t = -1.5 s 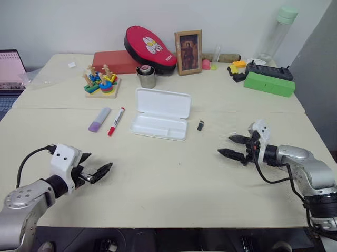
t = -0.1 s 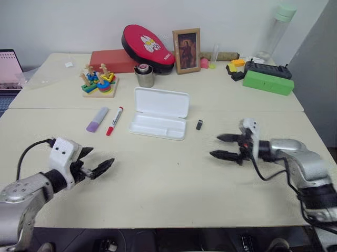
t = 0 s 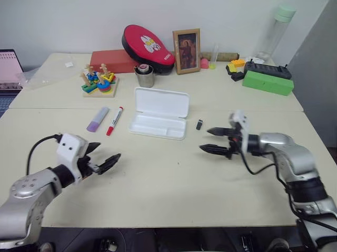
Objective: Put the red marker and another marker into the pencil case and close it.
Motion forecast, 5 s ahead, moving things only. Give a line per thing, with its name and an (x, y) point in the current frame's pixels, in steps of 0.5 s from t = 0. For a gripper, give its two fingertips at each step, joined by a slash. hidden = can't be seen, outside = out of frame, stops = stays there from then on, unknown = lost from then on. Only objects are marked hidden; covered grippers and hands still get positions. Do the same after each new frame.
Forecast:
white pencil case: (161, 114) (161, 114) (161, 114) (166, 112) (153, 138) (150, 140) stops
red marker: (116, 121) (116, 121) (116, 121) (116, 121) (116, 121) (116, 121) (116, 121) (116, 121) (116, 121) (120, 120) (118, 113)
left gripper: (121, 154)/(101, 143) (141, 143)/(122, 132) (162, 132)/(143, 120) (159, 130)/(140, 118) (138, 141)/(118, 132) (130, 140)/(109, 133) (119, 138)/(97, 134) (121, 132)/(101, 130) (120, 131)/(104, 129) (117, 130)/(112, 129) (113, 124)/(109, 121)
right gripper: (199, 146)/(206, 131) (182, 144)/(188, 132) (166, 142)/(170, 133) (167, 137)/(170, 134) (164, 164)/(164, 161) (157, 146)/(161, 133) (149, 121)/(159, 97) (152, 104)/(165, 82) (153, 102)/(167, 80) (154, 102)/(168, 80) (170, 110)/(180, 87)

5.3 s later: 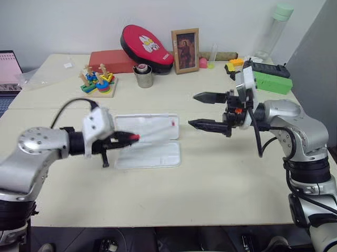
red marker: (152, 131) (153, 144) (153, 146) stops
purple highlighter: (100, 119) (100, 119) (100, 119) (100, 119) (100, 119) (97, 115) (134, 129) (144, 156) (140, 158) stops
left gripper: (138, 140)/(135, 134) (140, 154)/(140, 145) (138, 109)/(122, 94) (102, 112)/(78, 109) (101, 122)/(81, 121) (101, 121)/(88, 121) (130, 137)/(124, 130) (135, 162)/(134, 151) (130, 169)/(131, 154) (131, 172)/(131, 151) (144, 143)/(136, 122)
right gripper: (188, 122)/(193, 97) (186, 133)/(192, 109) (179, 123)/(187, 98) (160, 108)/(169, 83) (155, 106)/(164, 80) (156, 106)/(166, 81) (172, 122)/(177, 95) (182, 139)/(184, 111) (182, 141)/(185, 113) (182, 143)/(185, 115) (185, 130)/(195, 114)

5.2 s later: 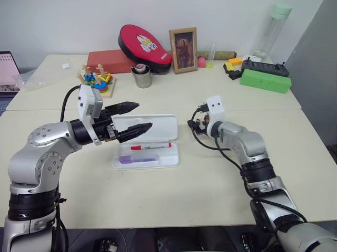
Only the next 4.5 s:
white pencil case: (146, 141) (146, 141) (146, 141) (146, 141) (146, 141) (146, 141) (146, 145) (145, 153) (146, 156) (146, 156)
small black USB drive: (197, 124) (198, 124) (192, 133) (180, 146) (170, 157) (170, 160) (170, 160) (170, 160) hidden hidden
left gripper: (152, 124)/(140, 104) (164, 117)/(149, 97) (159, 125)/(145, 104) (146, 142)/(134, 120) (137, 156)/(127, 133) (132, 145)/(118, 124) (121, 131)/(101, 113) (116, 135)/(96, 119) (121, 145)/(104, 128) (101, 136)/(78, 127)
right gripper: (187, 122)/(202, 113) (194, 124)/(202, 121) (189, 133)/(193, 130) (176, 147)/(178, 144) (165, 159)/(167, 154) (156, 140)/(162, 124) (143, 113)/(150, 100) (147, 132)/(150, 127) (152, 151)/(154, 148) (184, 133)/(188, 125)

